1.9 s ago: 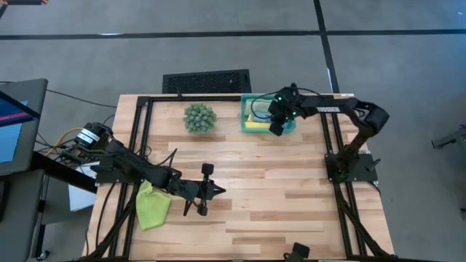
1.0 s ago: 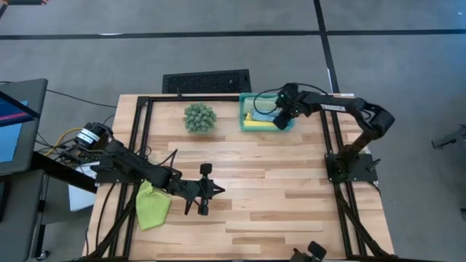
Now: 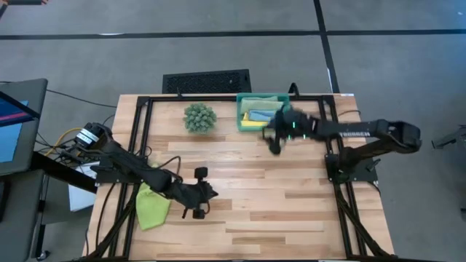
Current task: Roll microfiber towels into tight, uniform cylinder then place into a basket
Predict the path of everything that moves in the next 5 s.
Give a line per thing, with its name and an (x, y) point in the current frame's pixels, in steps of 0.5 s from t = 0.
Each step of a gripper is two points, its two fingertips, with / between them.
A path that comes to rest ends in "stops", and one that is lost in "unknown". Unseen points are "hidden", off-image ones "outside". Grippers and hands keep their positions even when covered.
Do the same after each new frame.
lime green microfiber towel: (152, 204) (151, 198) (172, 183) (174, 179) (174, 179) (173, 179) (171, 177) (170, 176) (198, 181) (220, 184) (219, 186)
robot's left gripper: (219, 195)/(219, 195) (169, 204)/(169, 204) (187, 195)/(187, 195) (219, 204)/(219, 204) (199, 191)/(202, 199) (197, 184)/(197, 186) (224, 187)/(224, 187) (192, 179)/(194, 185) (185, 179)/(185, 180) (223, 183)/(223, 183) (199, 177)/(201, 181)
robot's right gripper: (258, 137)/(260, 128) (256, 184)/(255, 176) (255, 183)/(254, 177) (255, 184)/(255, 177) (256, 183)/(255, 177) stops

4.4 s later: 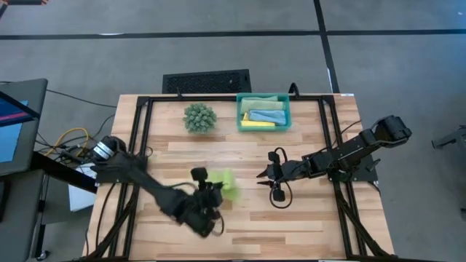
lime green microfiber towel: (220, 184) (219, 185) (218, 187) (217, 188) (226, 187) (246, 191) (236, 200) (229, 197) (228, 193) (227, 192) (231, 201)
robot's left gripper: (221, 182)/(221, 182) (206, 181)/(208, 183) (196, 181)/(200, 189) (222, 185)/(223, 193) (232, 183)/(232, 183) (229, 187)/(229, 187) (221, 190)/(221, 190) (206, 174)/(206, 174) (197, 170)/(197, 170) (208, 185)/(208, 185) (207, 185)/(207, 185)
robot's right gripper: (257, 183)/(257, 177) (258, 186)/(258, 179) (254, 191)/(253, 184) (254, 192)/(253, 186) (257, 194)/(256, 187) (267, 191)/(265, 182) (255, 198)/(253, 190) (254, 208)/(252, 204) (258, 187)/(258, 184) (241, 171)/(244, 162) (246, 171)/(246, 170)

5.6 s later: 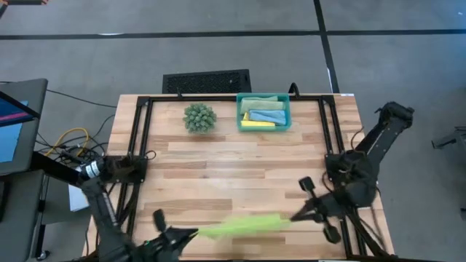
lime green microfiber towel: (244, 226) (242, 232) (241, 180) (238, 175) (235, 172) (241, 193) (248, 215) (242, 191) stops
robot's left gripper: (201, 226)/(201, 226) (206, 212)/(206, 212) (209, 158)/(209, 158) (207, 153)/(207, 153) (205, 159)/(205, 159) (215, 191)/(215, 191) (215, 191)/(215, 191) (212, 164)/(212, 164) (209, 167)/(210, 171) (209, 151)/(212, 155) (216, 152)/(216, 154)
robot's right gripper: (291, 220)/(291, 220) (283, 209)/(283, 208) (274, 152)/(274, 152) (269, 153)/(269, 153) (267, 157)/(267, 157) (270, 204)/(270, 204) (274, 183)/(274, 183) (266, 164)/(266, 164) (268, 164)/(268, 164) (266, 169)/(266, 168) (267, 168)/(267, 168)

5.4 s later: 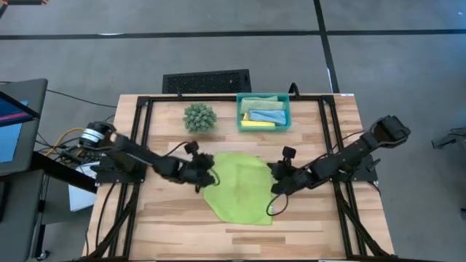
lime green microfiber towel: (239, 189) (244, 202) (247, 212) (246, 189) (246, 191) (246, 194) (246, 197) stops
robot's left gripper: (213, 155)/(213, 155) (214, 195)/(214, 195) (214, 190)/(214, 190) (215, 166)/(215, 166) (220, 183)/(220, 183) (217, 201)/(217, 201) (218, 209)/(218, 209) (218, 210)/(218, 210) (218, 209)/(218, 209) (218, 211)/(217, 217) (221, 212)/(219, 218)
robot's right gripper: (267, 164)/(267, 164) (271, 193)/(271, 193) (279, 184)/(279, 184) (273, 160)/(273, 159) (274, 173)/(274, 172) (278, 193)/(278, 193) (280, 202)/(280, 201) stops

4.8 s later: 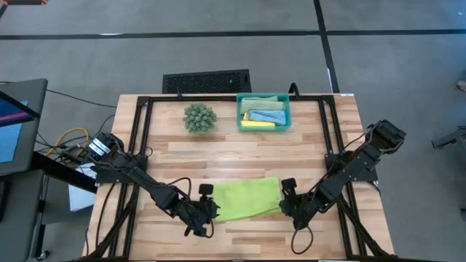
lime green microfiber towel: (246, 199) (246, 199) (246, 199) (246, 199) (246, 194) (246, 189) (246, 185) (246, 193) (248, 195) stops
robot's left gripper: (219, 209)/(219, 214) (218, 215)/(216, 221) (217, 216)/(215, 221) (218, 219)/(218, 220) (220, 210)/(220, 210) (223, 172)/(223, 172) (214, 157)/(214, 157) (215, 189)/(215, 189) (217, 198)/(217, 198) (214, 202)/(214, 202) (215, 207)/(215, 207)
robot's right gripper: (280, 206)/(280, 205) (279, 204)/(279, 204) (279, 204)/(279, 203) (279, 204)/(279, 203) (279, 200)/(279, 199) (272, 161)/(272, 160) (276, 158)/(277, 158) (277, 192)/(277, 191) (278, 201)/(278, 201) (279, 205)/(279, 204) (280, 206)/(280, 206)

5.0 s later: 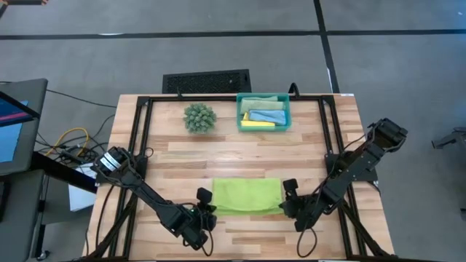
lime green microfiber towel: (248, 196) (248, 196) (248, 196) (248, 196) (248, 194) (248, 191) (248, 192) (249, 192) (247, 191) (241, 191) (239, 189)
robot's left gripper: (215, 207)/(215, 207) (217, 207)/(216, 210) (219, 205)/(218, 211) (221, 205)/(220, 211) (217, 197)/(216, 200) (220, 183)/(221, 186) (219, 161)/(220, 164) (231, 168)/(231, 170) (226, 165)/(226, 165) (229, 174)/(229, 174) (236, 167)/(236, 168)
robot's right gripper: (280, 206)/(280, 206) (281, 207)/(281, 207) (283, 211)/(282, 207) (284, 217)/(282, 209) (280, 208)/(280, 206) (270, 201)/(270, 200) (270, 210)/(270, 210) (274, 186)/(274, 186) (279, 197)/(279, 197) (275, 209)/(275, 208) (254, 211)/(254, 211)

